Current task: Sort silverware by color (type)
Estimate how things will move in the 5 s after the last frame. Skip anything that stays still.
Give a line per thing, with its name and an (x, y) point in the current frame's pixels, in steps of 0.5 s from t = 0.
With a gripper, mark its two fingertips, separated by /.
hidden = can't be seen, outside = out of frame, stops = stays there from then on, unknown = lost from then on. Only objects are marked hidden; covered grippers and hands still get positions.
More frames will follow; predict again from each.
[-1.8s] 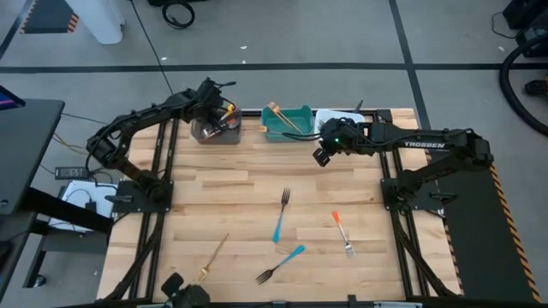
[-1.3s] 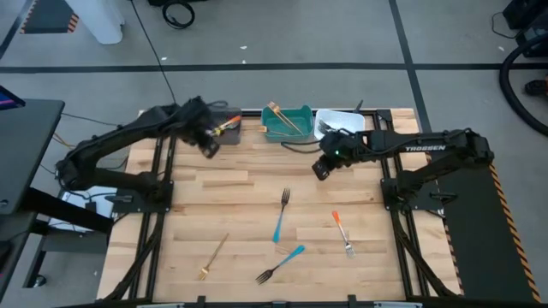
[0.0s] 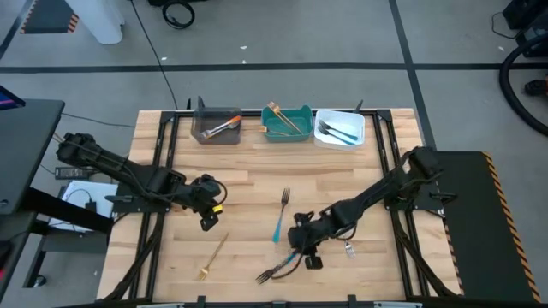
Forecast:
blue-handled dark fork: (281, 264) (281, 264) (282, 265) (282, 265) (280, 262) (279, 260) (282, 220) (285, 170) (280, 128) (278, 119) (275, 118)
robot's left gripper: (220, 207)/(222, 212) (220, 205)/(223, 210) (220, 205)/(222, 210) (220, 204)/(222, 209) (220, 203)/(222, 208) (220, 201)/(223, 206) (220, 199)/(223, 204) (239, 176)/(242, 180) (250, 123)/(253, 125) (257, 110)/(260, 111) (260, 105)/(261, 105)
robot's right gripper: (294, 254)/(293, 249) (277, 268)/(274, 263) (279, 269)/(277, 264) (283, 272)/(281, 268) (281, 267)/(279, 263) (280, 263)/(278, 259) (279, 256)/(279, 255) (277, 176)/(277, 176) (275, 124)/(275, 124) stops

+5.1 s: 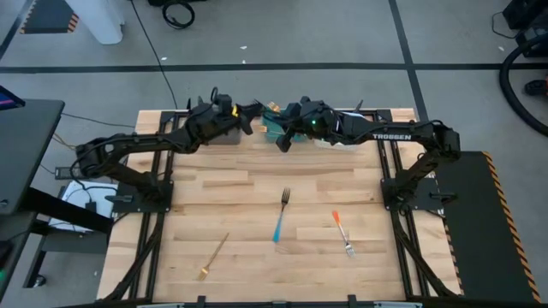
blue-handled dark fork: (275, 117) (272, 113) (264, 103) (259, 107) (255, 110) (266, 112) (272, 114) (295, 104) (337, 124) (338, 133) (337, 133)
robot's left gripper: (261, 104)/(261, 104) (260, 101)/(260, 101) (245, 86)/(245, 86) (213, 92)/(213, 92) (233, 92)/(233, 92) (257, 103)/(257, 103) (263, 104)/(263, 104) (257, 95)/(259, 97) (255, 89)/(257, 92) (255, 102)/(257, 105) (251, 109)/(253, 112)
robot's right gripper: (273, 121)/(273, 120) (273, 117)/(274, 115) (283, 102)/(286, 99) (289, 97)/(293, 93) (295, 96)/(298, 91) (278, 123)/(279, 119) (275, 124)/(276, 122) (289, 109)/(289, 109) (335, 110)/(335, 110) (342, 129)/(343, 128) (346, 129)/(348, 126)

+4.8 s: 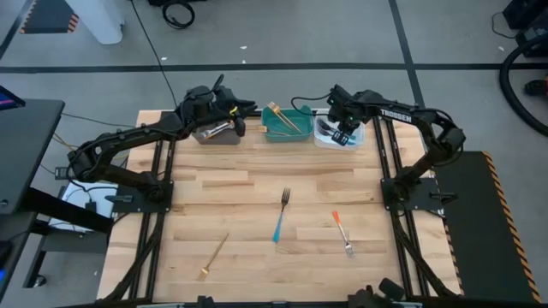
orange-handled silver fork: (343, 234) (343, 234) (343, 234) (343, 234) (343, 234) (339, 227) (317, 192) (296, 158) (279, 136) (271, 136) (257, 133)
robot's left gripper: (255, 103)/(257, 106) (244, 129)/(246, 132) (234, 165)/(236, 168) (236, 193)/(237, 196) (242, 205)/(243, 209) (245, 207)/(246, 211) (248, 196)/(249, 200) (267, 150)/(268, 153) (267, 133)/(269, 135) (270, 131)/(272, 133) (270, 127)/(270, 127)
robot's right gripper: (344, 130)/(346, 128) (342, 136)/(345, 134) (339, 170)/(342, 168) (346, 211)/(349, 209) (346, 233)/(350, 232) (343, 238)/(346, 236) (336, 229)/(336, 229) (292, 168)/(292, 168) (278, 139)/(278, 139) (269, 145)/(269, 145) (268, 143)/(269, 142)

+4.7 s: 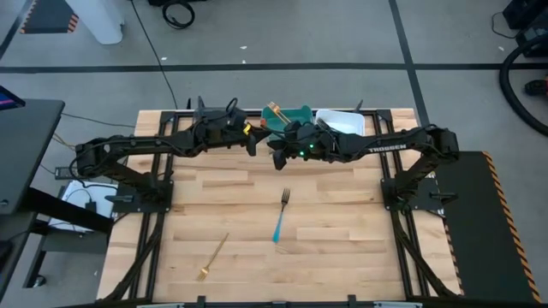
orange-handled silver fork: (268, 135) (249, 131) (231, 127) (216, 123) stops
robot's left gripper: (271, 130)/(271, 130) (260, 121)/(260, 121) (216, 107)/(216, 107) (213, 112)/(214, 113) (214, 112)/(217, 115) (212, 117)/(216, 120) (209, 176)/(212, 179) (213, 218)/(216, 220) (210, 243)/(214, 246) (216, 249)/(219, 252) (213, 249)/(217, 251)
robot's right gripper: (269, 144)/(269, 144) (271, 139)/(273, 137) (277, 128)/(280, 125) (280, 120)/(283, 117) (282, 121)/(285, 118) (280, 127)/(282, 124) (278, 138)/(280, 135) (276, 157)/(278, 154) (277, 178)/(279, 174) (279, 187)/(281, 183) (280, 188)/(282, 184)

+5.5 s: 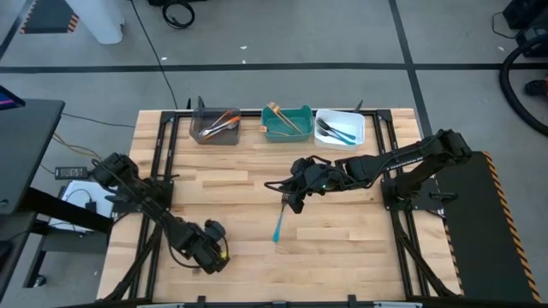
gold fork: (214, 254) (238, 211) (259, 163) (264, 120) (268, 106) (268, 106) (269, 107) (276, 105) (286, 110) (286, 118) (287, 120)
robot's left gripper: (217, 246)/(217, 246) (239, 217)/(239, 217) (262, 163)/(263, 163) (267, 112)/(267, 112) (268, 105)/(269, 106) (268, 106)/(269, 106) (270, 109)/(270, 109) (267, 103)/(268, 104) (262, 95)/(266, 98) (260, 106)/(264, 110) (258, 125)/(262, 129)
robot's right gripper: (280, 188)/(282, 184) (279, 174)/(280, 171) (285, 135)/(288, 132) (279, 112)/(281, 110) (274, 100)/(276, 98) (272, 96)/(275, 94) (266, 96)/(268, 94) (268, 93)/(269, 93) (283, 97)/(283, 96) (281, 113)/(281, 112) (283, 97)/(285, 93)

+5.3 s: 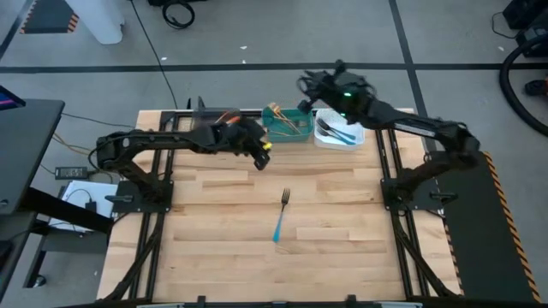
blue-handled dark fork: (281, 215) (281, 215) (281, 215) (281, 215) (281, 215) (283, 216) (281, 210) (279, 204) (282, 198) (292, 179) (301, 148)
robot's left gripper: (266, 145)/(270, 149) (275, 180)/(278, 184) (278, 209)/(282, 213) (278, 207)/(282, 210) (282, 205)/(285, 208) (283, 205)/(286, 209) (278, 205)/(278, 205) (282, 206)/(282, 207) (288, 201)/(288, 202) (303, 177)/(304, 178) (311, 136)/(311, 136)
robot's right gripper: (300, 77)/(303, 73) (321, 92)/(324, 88) (308, 147)/(310, 142) (305, 151)/(307, 147) (305, 149)/(307, 144) (306, 149)/(308, 144) (306, 149)/(308, 144) (304, 154)/(306, 150) (316, 139)/(318, 135) (334, 116)/(337, 112) (350, 96)/(353, 92)

